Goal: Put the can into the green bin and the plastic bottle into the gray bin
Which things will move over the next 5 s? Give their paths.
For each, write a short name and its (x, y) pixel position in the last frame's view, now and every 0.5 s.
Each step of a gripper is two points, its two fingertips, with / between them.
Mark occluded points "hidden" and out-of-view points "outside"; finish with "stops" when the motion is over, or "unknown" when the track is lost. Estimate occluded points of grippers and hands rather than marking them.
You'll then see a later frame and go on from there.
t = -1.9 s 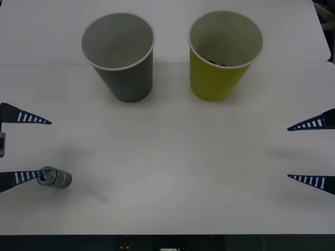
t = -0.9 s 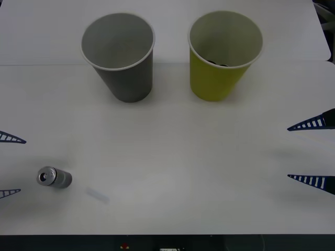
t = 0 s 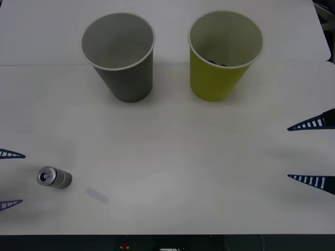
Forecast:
metal drink can: (54, 177) (54, 177) (54, 177) (54, 177) (54, 177) (55, 178) (57, 175) (54, 169) (49, 159) (45, 148) (52, 136)
robot's left gripper: (20, 200)/(23, 160) (28, 200)/(26, 162) (39, 194)/(29, 160) (54, 194)/(41, 164) (67, 192)/(52, 166) (72, 186)/(59, 166) (68, 176)/(67, 174) (68, 169)/(67, 168) (61, 161)/(61, 159) (58, 151)/(58, 149) (63, 141)/(63, 140)

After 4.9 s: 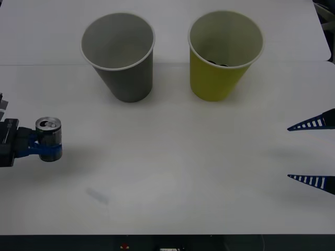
metal drink can: (49, 139) (61, 127) (78, 111) (109, 81) (154, 42) (200, 14) (222, 12) (230, 30) (226, 66) (221, 68) (219, 68)
robot's left gripper: (62, 144)/(62, 143) (73, 132)/(72, 131) (88, 118)/(87, 117) (118, 87)/(116, 86) (161, 48)/(159, 46) (202, 18)/(200, 17) (226, 12)/(224, 11) (235, 15)/(229, 11) (243, 25)/(214, 2) (207, 35)/(182, 7) (161, 66)/(143, 30)

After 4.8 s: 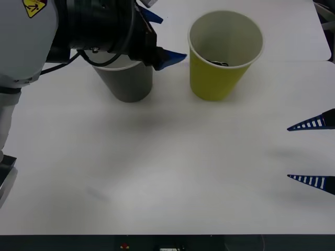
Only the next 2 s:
robot's left gripper: (181, 53)/(160, 20) (141, 87)/(125, 49) (100, 125)/(92, 83) (73, 149)/(70, 107) (56, 163)/(55, 123)

